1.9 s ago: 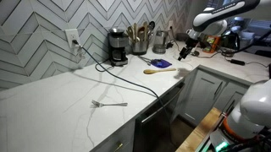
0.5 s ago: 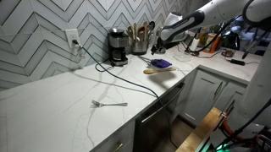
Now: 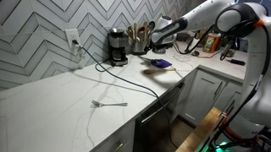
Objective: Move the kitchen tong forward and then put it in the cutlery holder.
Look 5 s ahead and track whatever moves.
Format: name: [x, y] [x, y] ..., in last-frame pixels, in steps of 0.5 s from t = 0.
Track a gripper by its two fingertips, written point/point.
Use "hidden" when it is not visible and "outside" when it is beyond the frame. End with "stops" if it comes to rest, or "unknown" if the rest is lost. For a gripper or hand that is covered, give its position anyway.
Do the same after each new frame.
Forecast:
metal kitchen tongs with dark tips: [150, 61] [150, 61] [150, 61] [150, 61] [150, 61] [152, 60] [154, 59] [156, 59] [159, 64] [163, 69] [164, 73]
gripper: [152, 51]/[145, 54] [147, 52]/[140, 55] [146, 54]/[139, 57] [143, 57]/[138, 58] [141, 59]/[140, 59] [142, 58]/[141, 58] [144, 57]/[144, 57] [149, 60]/[148, 61] [159, 68]/[159, 68] [160, 69]/[160, 69] [154, 77]/[154, 77]

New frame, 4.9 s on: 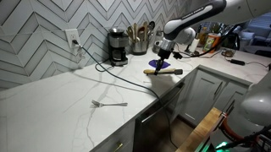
metal kitchen tongs with dark tips: [165, 72] [162, 77] [159, 80] [158, 82] [158, 82] [158, 82] [158, 82] [157, 82] [156, 83] [154, 65] [152, 45]
gripper: [155, 75]/[155, 75] [152, 79]/[152, 79] [150, 82]/[150, 82] [147, 79]/[148, 82] [147, 76]/[149, 81] [145, 75]/[144, 81] [144, 78]/[143, 84] [144, 79]/[144, 83] [143, 81]/[143, 82] [138, 69]/[138, 70] [138, 36]/[138, 37]

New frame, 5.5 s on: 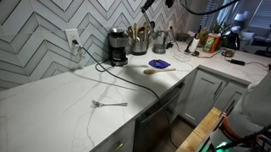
metal kitchen tongs with dark tips: [149, 24] [149, 25] [148, 24] [149, 23] [148, 25] [147, 28] [146, 32] [145, 35] [144, 37] [144, 38] [143, 40]
gripper: [143, 11]/[143, 12] [143, 11]/[142, 12] [144, 11]/[144, 12] [149, 9]/[148, 9] [148, 9]/[147, 9] [147, 15]/[146, 15] [146, 19]/[145, 19] [146, 23]/[145, 23] [145, 26]/[144, 26] [145, 30]/[144, 30] [145, 31]/[143, 31]

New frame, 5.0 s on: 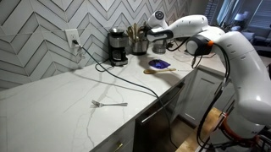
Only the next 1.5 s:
gripper: [145, 31]/[143, 31] [148, 27]/[141, 28] [154, 22]/[145, 25] [157, 20]/[149, 23]

